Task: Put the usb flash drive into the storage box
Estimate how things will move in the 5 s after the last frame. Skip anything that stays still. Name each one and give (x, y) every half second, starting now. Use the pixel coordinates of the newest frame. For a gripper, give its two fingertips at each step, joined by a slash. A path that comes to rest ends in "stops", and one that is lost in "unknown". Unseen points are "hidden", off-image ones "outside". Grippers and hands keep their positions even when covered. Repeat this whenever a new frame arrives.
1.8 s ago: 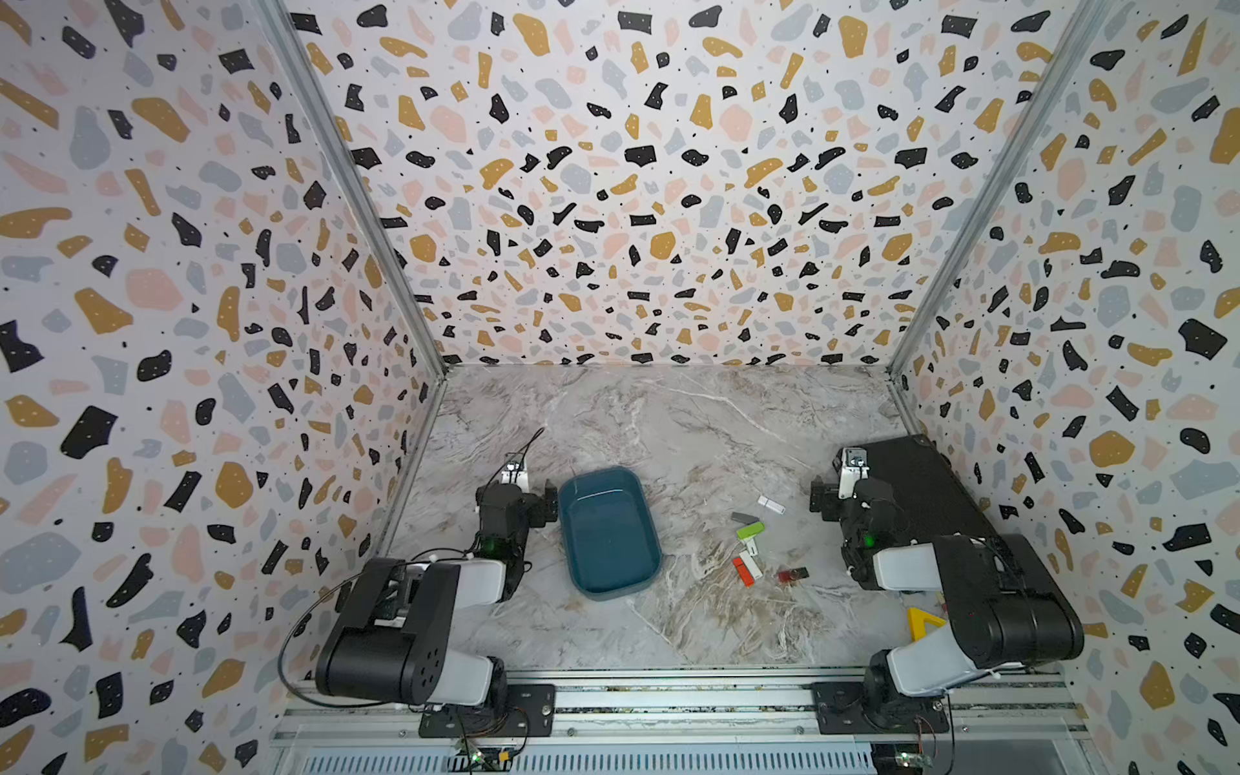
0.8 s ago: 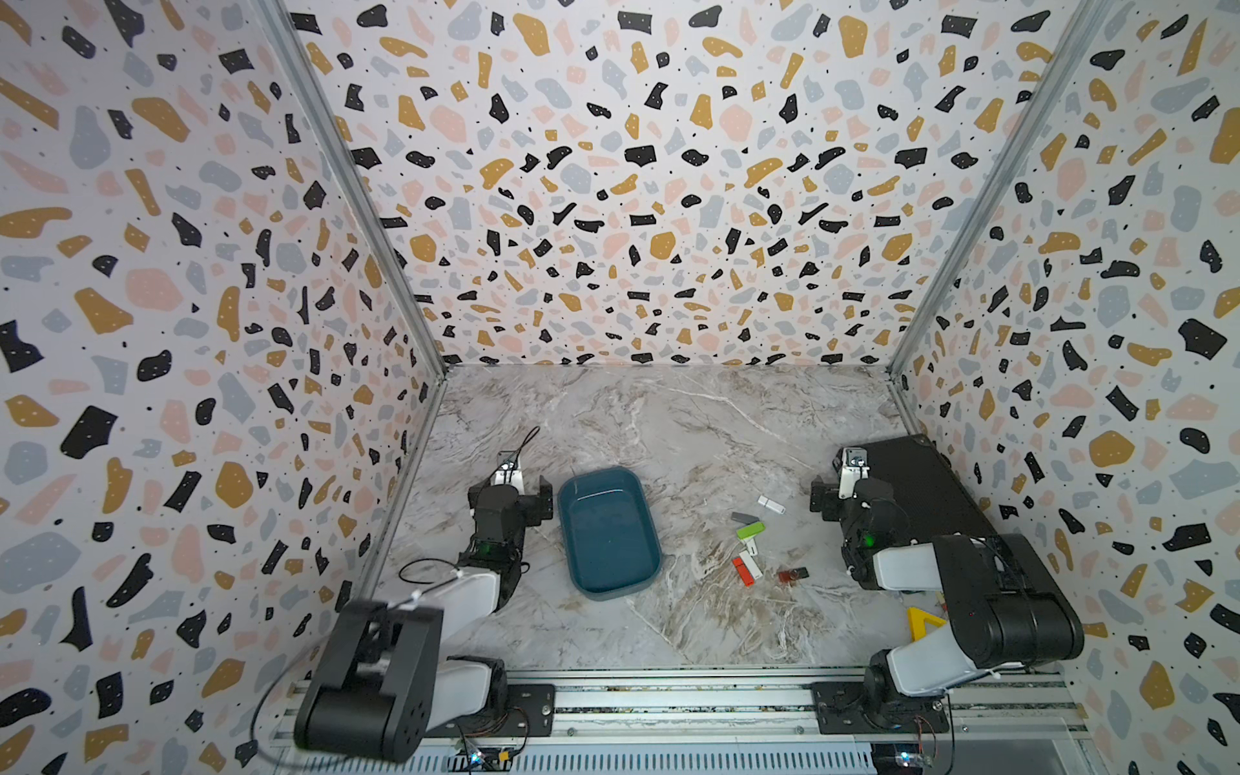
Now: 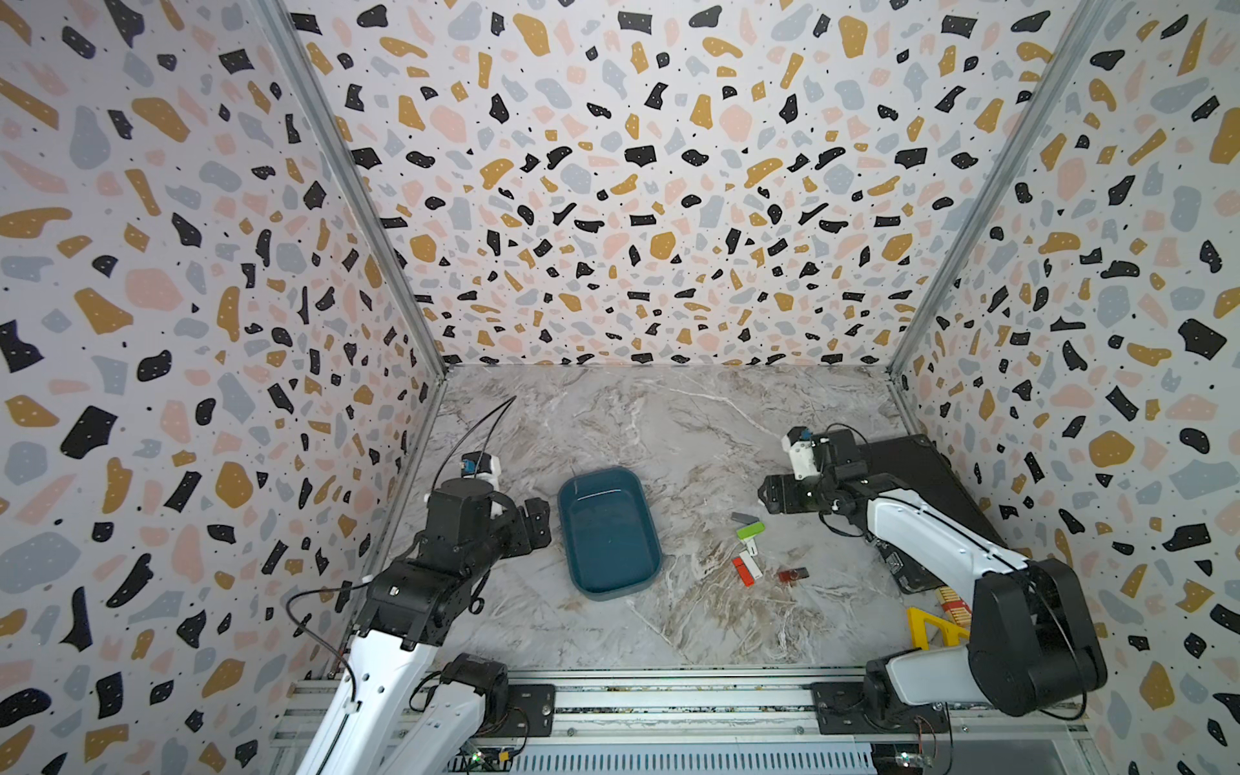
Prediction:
white usb flash drive: hidden hidden hidden hidden (686, 477) (624, 503) (599, 525) hidden hidden hidden hidden
robot's left gripper: (495, 517)/(547, 506) (499, 528)/(547, 519) (498, 529)/(547, 520) (499, 530)/(547, 520) (494, 529)/(544, 519) (487, 528)/(539, 516) (493, 529)/(548, 519) (617, 534)/(661, 554) (717, 527)/(745, 555) (747, 525)/(765, 549) (747, 532)/(756, 545)
robot's right gripper: (761, 488)/(796, 488) (762, 498)/(790, 491) (758, 503)/(777, 496) (763, 501)/(770, 498) (736, 474)/(743, 472) (602, 519)/(608, 516) (596, 503)/(615, 497) (794, 478)/(815, 483) (818, 522)/(836, 531) stops

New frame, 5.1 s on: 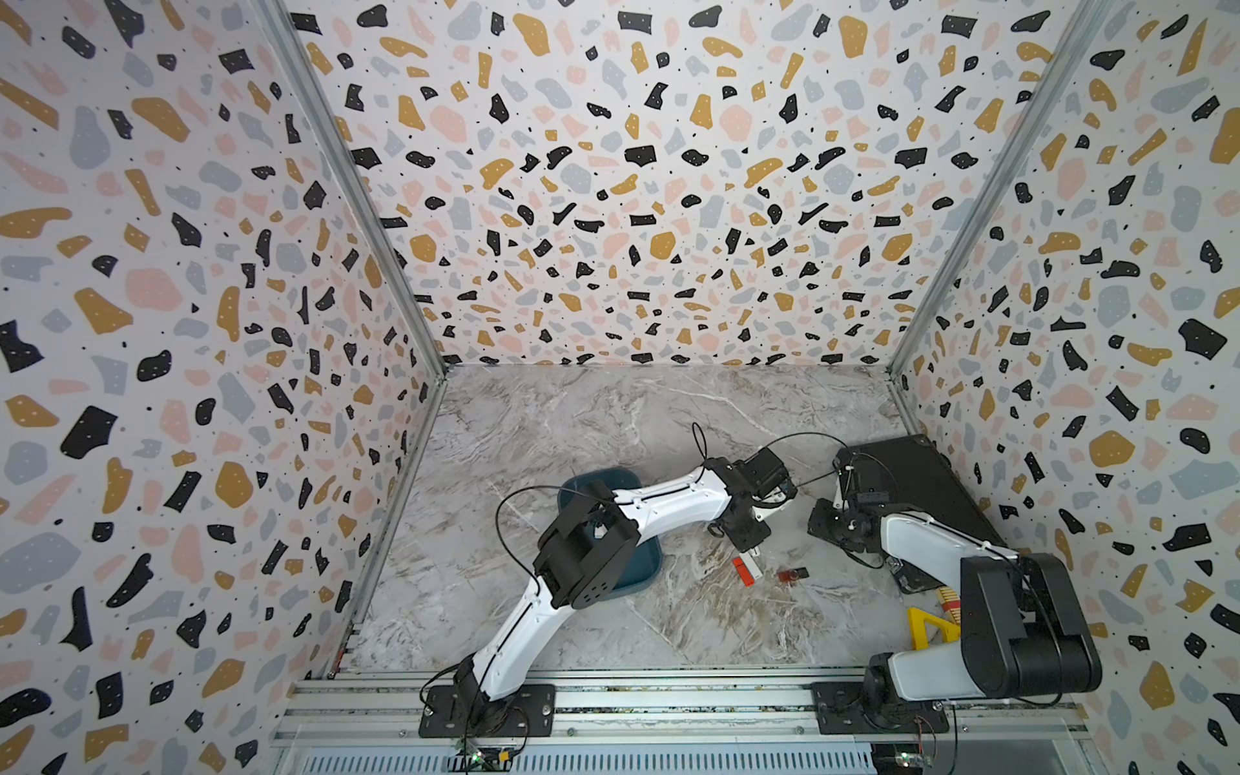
off-white usb flash drive: hidden (759, 537) (759, 537) (759, 537) (759, 537) (759, 537) hidden hidden hidden (641, 515) hidden
robot's left gripper: (746, 533)/(755, 545) (747, 532)/(749, 536) (740, 518)/(742, 521) (591, 489)/(595, 490) (578, 508)/(582, 509) (580, 494)/(605, 498) (552, 532)/(584, 538) (551, 531)/(583, 537) (551, 531)/(583, 537) (531, 521)/(565, 525) (525, 519)/(560, 522)
robot's right gripper: (811, 519)/(828, 527) (807, 518)/(823, 526) (805, 517)/(822, 525) (797, 519)/(812, 526) (791, 526)/(807, 531) (775, 526)/(797, 533) (749, 529)/(772, 535) (748, 526)/(767, 533) (753, 524)/(761, 527) (691, 511)/(699, 511) (604, 524)/(613, 523)

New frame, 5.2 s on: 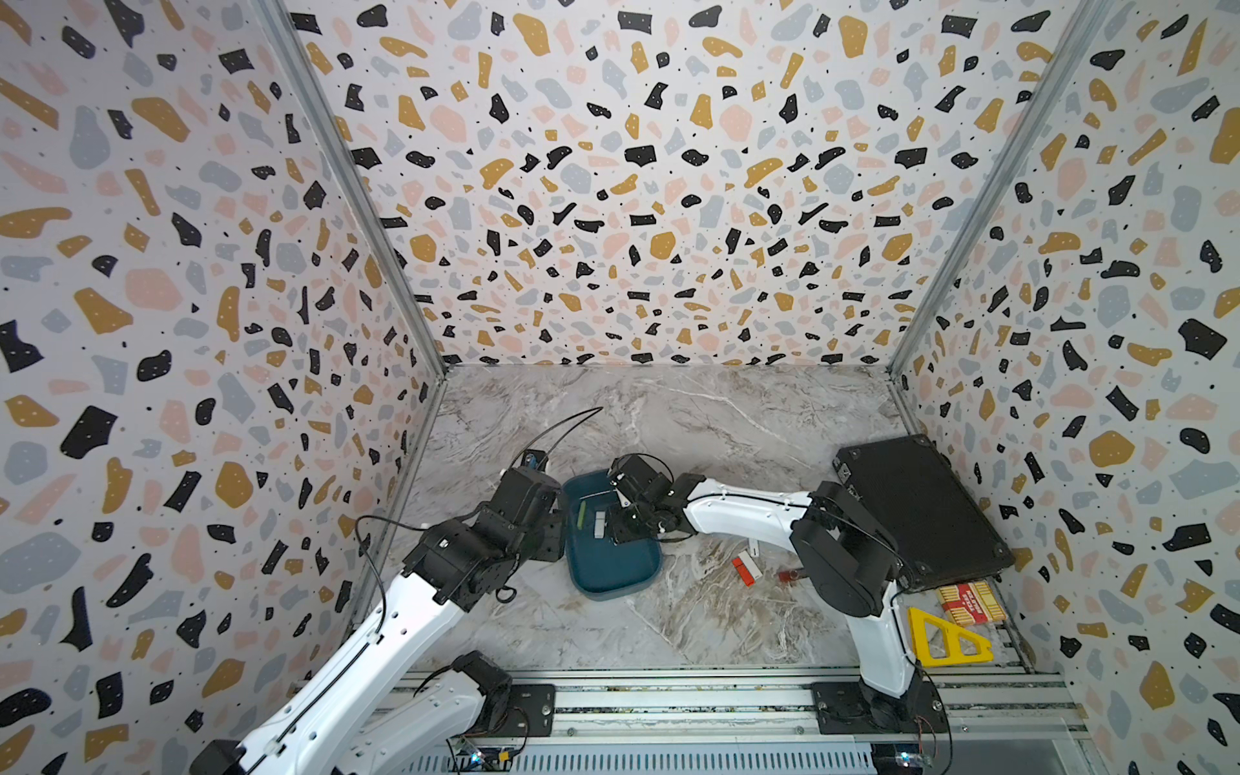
robot's left gripper: (525, 519)/(560, 523) (545, 525)/(579, 530) (692, 518)/(714, 540) (733, 516)/(744, 541) (737, 511)/(745, 534) (737, 509)/(744, 529) (740, 513)/(744, 524) (737, 513)/(740, 520) (663, 468)/(670, 473) (603, 512)/(611, 514) (607, 491)/(627, 494)
robot's right gripper: (603, 525)/(616, 523) (694, 469)/(713, 469) (806, 522)/(825, 530) (803, 515)/(822, 523) (797, 513)/(816, 521) (794, 513)/(812, 522) (793, 515)/(811, 524) (793, 515)/(811, 524) (793, 515)/(811, 523) (793, 518)/(811, 526) (795, 544)/(815, 553)

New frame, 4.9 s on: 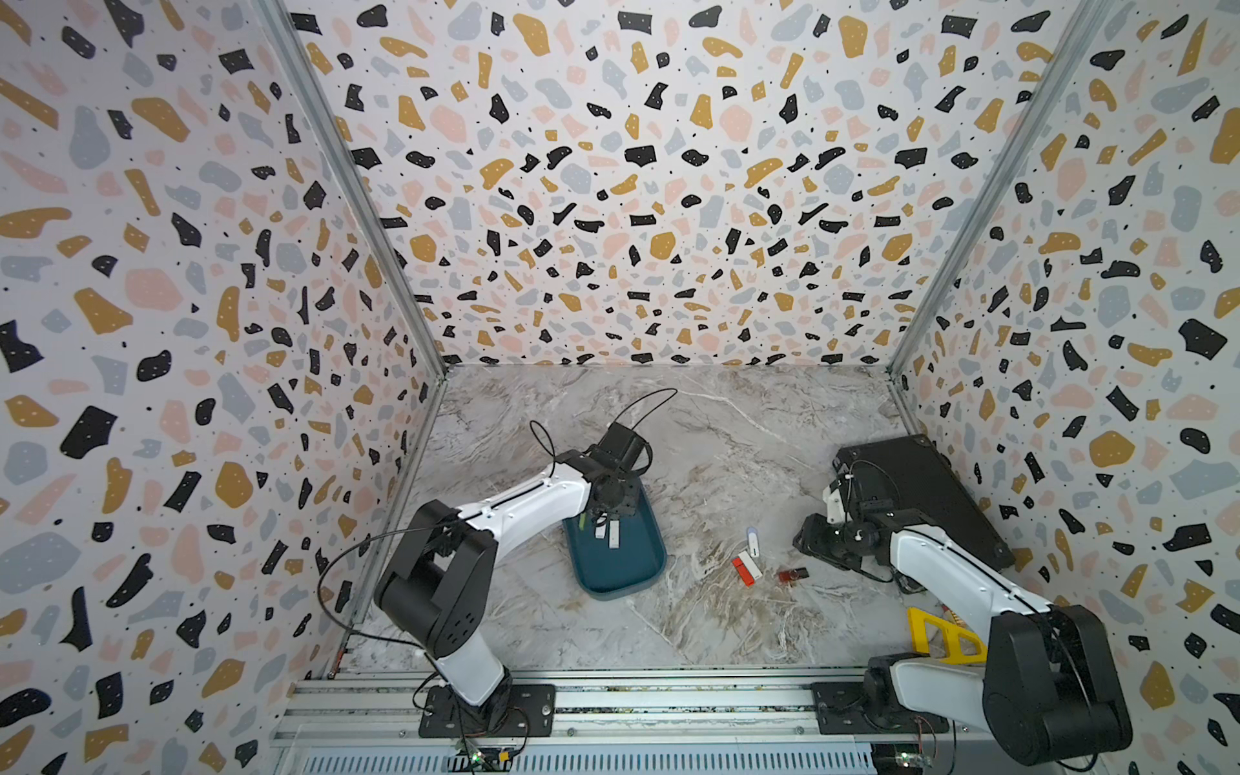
dark red swivel usb flash drive: (792, 573) (792, 573) (792, 573) (790, 573) (787, 573) (764, 563) (662, 531) (612, 570) hidden hidden hidden
robot's left gripper: (607, 497)/(626, 500) (582, 486)/(608, 489) (551, 532)/(584, 537) (552, 533)/(586, 539) (552, 535)/(587, 542) (551, 534)/(586, 541) (538, 529)/(574, 535) (503, 529)/(561, 530) (535, 528)/(590, 533) (680, 559)/(721, 582) (737, 546)/(767, 563)
robot's right gripper: (794, 539)/(814, 548) (787, 558)/(810, 568) (780, 563)/(805, 575) (779, 567)/(803, 580) (777, 565)/(793, 571) (778, 560)/(786, 562) (640, 516)/(647, 516) (598, 559)/(610, 556) (723, 484)/(742, 485) (811, 533)/(831, 543) (814, 537)/(833, 548)

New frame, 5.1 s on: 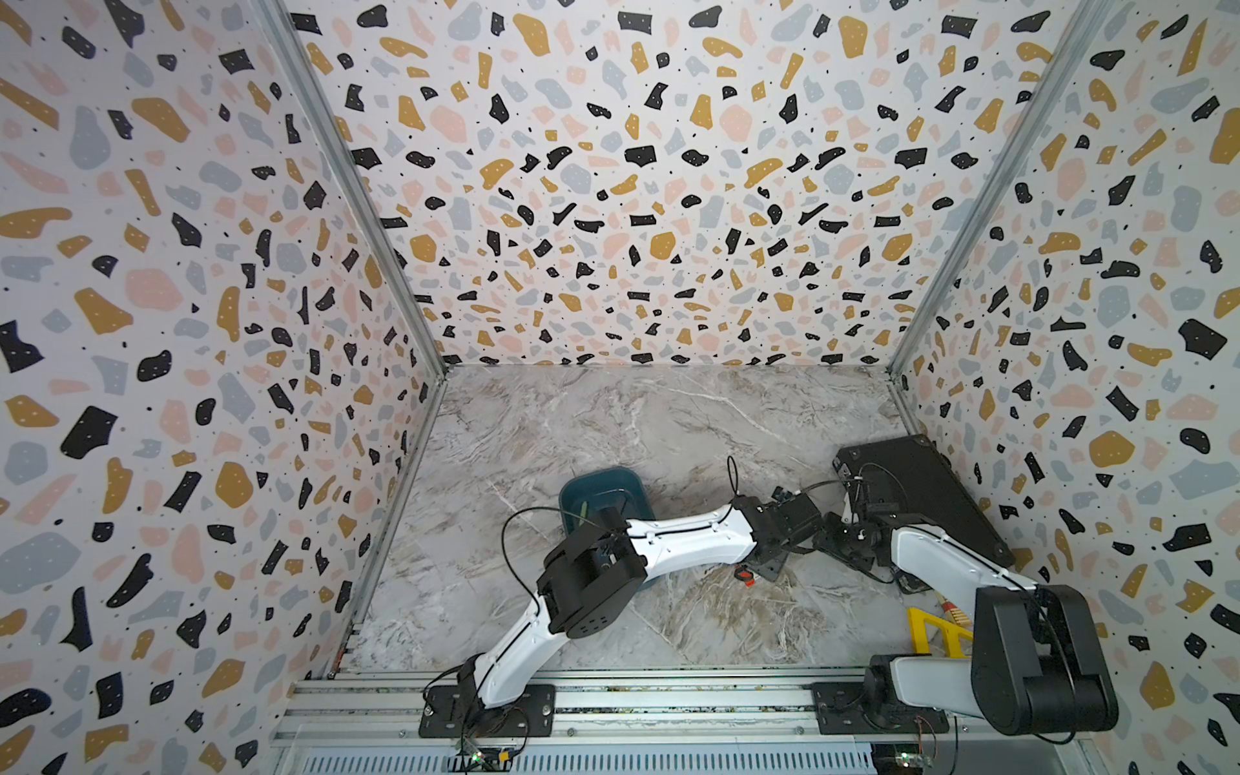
robot's left gripper: (740, 546)/(770, 562) (743, 541)/(765, 554) (752, 546)/(763, 552) (751, 528)/(758, 533) (604, 501)/(612, 501) (620, 523)/(633, 523) (602, 490)/(635, 490) (568, 510)/(604, 511) (565, 516)/(601, 518) (563, 519)/(599, 521) (550, 530)/(586, 532)
robot's right gripper: (814, 536)/(833, 547) (811, 534)/(829, 545) (808, 533)/(826, 544) (807, 531)/(824, 542) (801, 532)/(817, 542) (778, 544)/(797, 550) (746, 558)/(767, 557) (751, 561)/(768, 558) (751, 558)/(772, 555) (750, 562)/(767, 559) (747, 551)/(755, 550)

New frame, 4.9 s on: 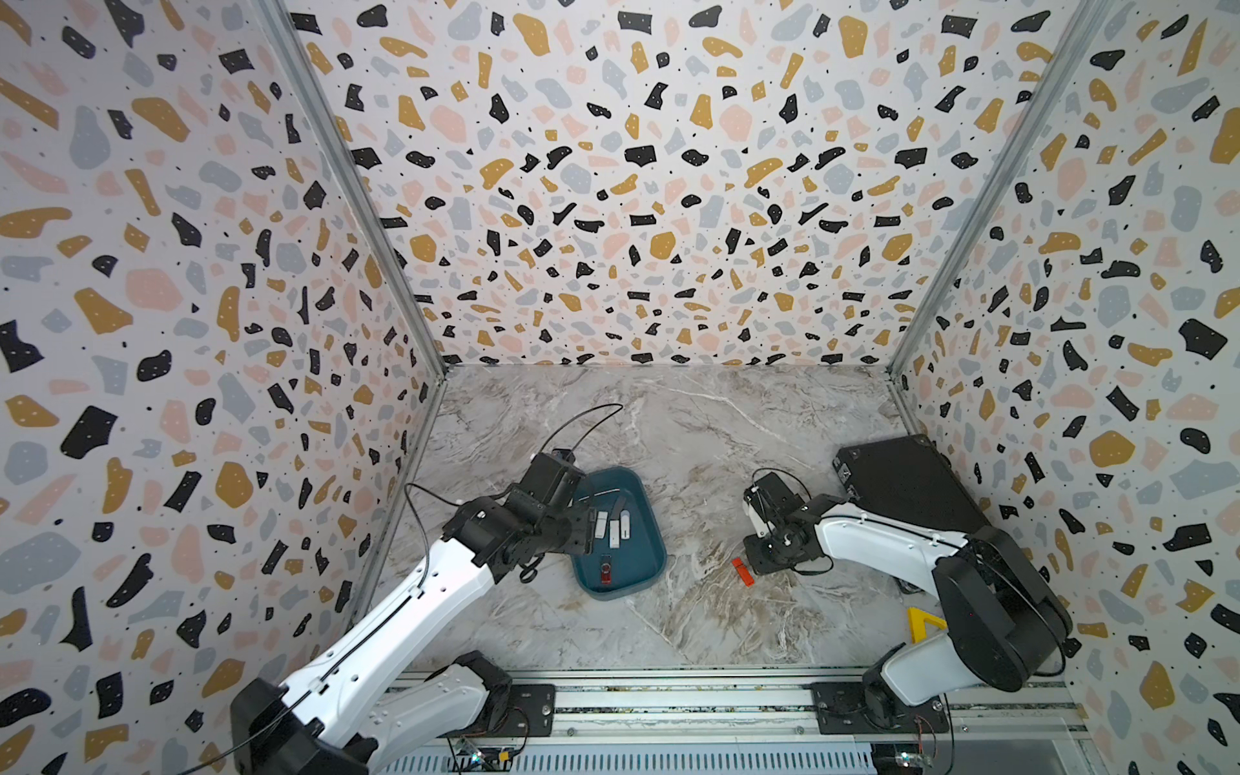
robot's left gripper: (556, 525)/(593, 527) (531, 531)/(568, 531) (529, 532)/(567, 532) (550, 537)/(587, 542) (663, 576)/(697, 596) (727, 585)/(761, 604) (727, 580)/(757, 596) (733, 573)/(759, 586) (734, 567)/(754, 578) (736, 556)/(758, 567) (729, 560)/(748, 568)
robot's right gripper: (753, 558)/(761, 557) (648, 530)/(654, 528) (599, 556)/(607, 554) (687, 497)/(704, 493) (805, 527)/(824, 536) (801, 524)/(819, 533) (796, 526)/(814, 536) stops

